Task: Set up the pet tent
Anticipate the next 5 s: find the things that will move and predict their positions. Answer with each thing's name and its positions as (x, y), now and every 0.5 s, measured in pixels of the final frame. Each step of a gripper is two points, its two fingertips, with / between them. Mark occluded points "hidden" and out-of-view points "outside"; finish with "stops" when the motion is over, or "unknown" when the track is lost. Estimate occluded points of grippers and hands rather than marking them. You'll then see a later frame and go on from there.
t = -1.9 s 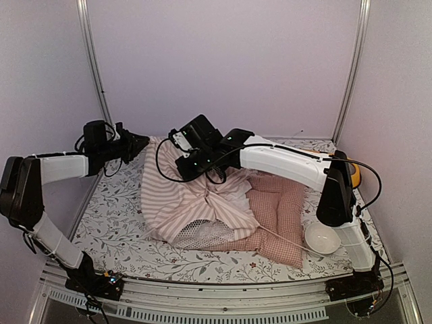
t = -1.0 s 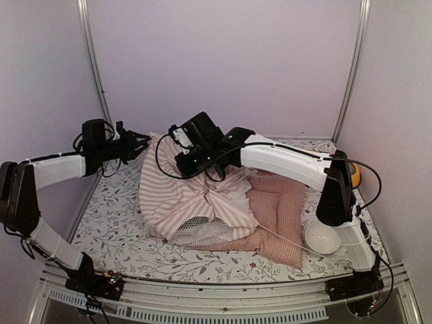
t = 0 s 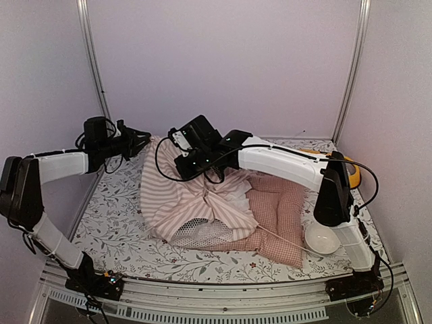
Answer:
pink striped pet tent with poles: (195, 193) (195, 194) (195, 194) (195, 194) (195, 194) (195, 194) (195, 194) (195, 194) (192, 190) (190, 187) (185, 182)
robot's left gripper: (148, 139)/(149, 135) (148, 137)/(149, 134) (147, 141)/(148, 135) (148, 142)/(150, 136) (151, 143)/(152, 140) (154, 142)/(154, 142) (158, 147)/(158, 145) (162, 147)/(162, 147) (154, 143)/(155, 142) (149, 137)/(149, 137) (147, 133)/(147, 133)
robot's right gripper: (179, 168)/(179, 168) (179, 170)/(179, 170) (179, 171)/(179, 170) (179, 171)/(179, 170) (179, 171)/(179, 170) (179, 170)/(179, 170) (179, 171)/(179, 171) (178, 171)/(179, 171) (181, 173)/(185, 171) (186, 169)/(198, 163) (226, 207)/(245, 194)

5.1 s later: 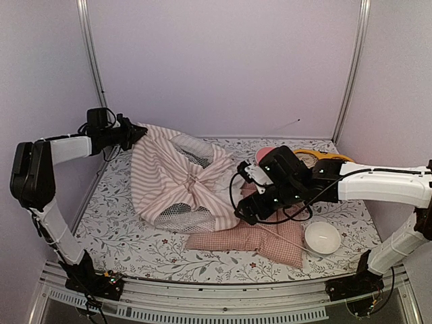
robot's left gripper: (145, 130)/(145, 130) (145, 124)/(145, 123) (145, 124)/(145, 124) (144, 127)/(145, 124) (149, 134)/(151, 129) (169, 151)/(175, 145) (188, 176)/(200, 171) (195, 182)/(200, 181) (209, 191)/(209, 191) (198, 198)/(198, 198) (198, 202)/(198, 202)
robot's right gripper: (235, 214)/(256, 200) (255, 233)/(271, 222) (259, 234)/(263, 230) (250, 222)/(251, 222) (244, 219)/(244, 218) (242, 218)/(242, 218) (241, 218)/(241, 217) (240, 218)/(240, 218) (230, 211)/(230, 211) (218, 209)/(219, 208) (214, 212)/(227, 204)

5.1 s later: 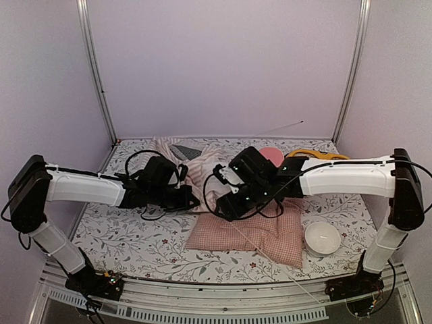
pink striped pet tent with poles: (185, 176) (185, 176) (185, 176) (185, 176) (185, 176) (185, 176) (183, 172) (180, 166) (178, 154) (175, 140) (168, 139)
robot's left gripper: (198, 202)/(198, 202) (198, 202)/(198, 202) (198, 202)/(198, 202) (198, 202)/(199, 202) (199, 203)/(199, 203) (199, 203)/(199, 203) (198, 202)/(198, 202) (197, 185)/(197, 185) (193, 164)/(193, 164) (197, 139)/(197, 139) (199, 145)/(199, 145)
robot's right gripper: (216, 214)/(232, 204) (242, 244)/(258, 233) (277, 274)/(287, 265) (297, 294)/(303, 287) (301, 298)/(306, 294) (300, 298)/(303, 296) (300, 296)/(300, 296) (282, 279)/(282, 279) (262, 253)/(262, 253) (256, 225)/(256, 225) (239, 215)/(239, 215)

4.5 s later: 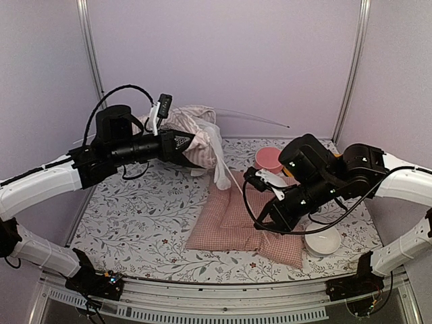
pink striped pet tent with poles: (175, 140) (168, 139) (161, 137) (157, 136) (153, 134) (143, 128) (133, 122) stops
robot's left gripper: (197, 139)/(197, 139) (199, 145)/(199, 145) (199, 137)/(199, 137) (180, 126)/(180, 126) (175, 131)/(175, 131) (173, 145)/(179, 145) (127, 139)/(136, 135) (114, 148)/(123, 139) (121, 128)/(135, 122) (122, 116)/(138, 111) (132, 116)/(133, 116)
robot's right gripper: (256, 225)/(256, 225) (239, 215)/(239, 215) (224, 192)/(224, 192) (212, 176)/(212, 176) (202, 180)/(202, 180) (192, 148)/(192, 148) (183, 149)/(183, 149) (180, 147)/(180, 147) stops

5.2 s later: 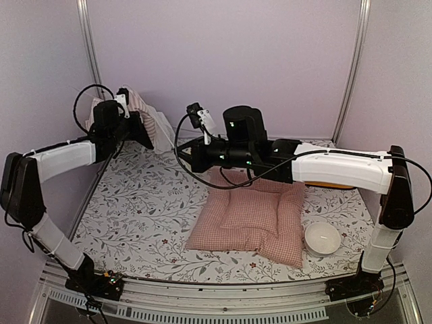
pink striped pet tent with poles: (130, 122) (141, 119) (152, 116) (150, 122) (150, 134) (150, 147) (152, 150) (154, 149) (156, 153) (165, 205) (165, 215)
robot's left gripper: (138, 115)/(138, 115) (170, 116)/(171, 116) (186, 135)/(186, 135) (188, 152)/(189, 152) (189, 168)/(190, 168) (186, 190)/(187, 190) (190, 198)/(191, 198) (198, 198)/(198, 198) (200, 201)/(201, 202) (201, 236)/(202, 237) (205, 241)/(205, 242)
robot's right gripper: (177, 150)/(177, 150) (189, 149)/(189, 149) (197, 160)/(197, 160) (191, 170)/(191, 170) (193, 176)/(193, 176) (206, 207)/(206, 207) (213, 211)/(213, 211) (206, 202)/(206, 202) (203, 188)/(203, 188) (200, 144)/(200, 144) (227, 175)/(237, 171)

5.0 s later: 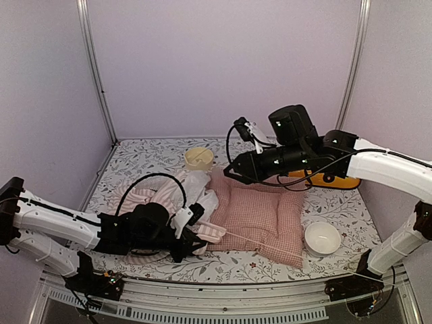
pink striped pet tent with poles: (165, 215) (165, 215) (165, 214) (163, 193) (166, 175) (186, 179) (204, 191) (193, 194) (195, 191) (197, 189) (201, 189)
robot's left gripper: (205, 241)/(205, 242) (204, 244)/(205, 244) (202, 242)/(203, 243) (199, 229)/(200, 230) (215, 181)/(216, 182) (241, 166)/(242, 166) (252, 181)/(269, 184) (194, 167)/(212, 165) (142, 180)/(159, 175) (159, 194)/(161, 194) (195, 189)/(195, 189)
robot's right gripper: (225, 173)/(234, 170) (258, 227)/(271, 215) (275, 269)/(285, 256) (261, 233)/(261, 233) (248, 165)/(258, 159) (252, 132)/(277, 123) (262, 132)/(287, 132) (243, 152)/(268, 150) (235, 164)/(259, 160) (238, 167)/(261, 163) (231, 145)/(255, 142)

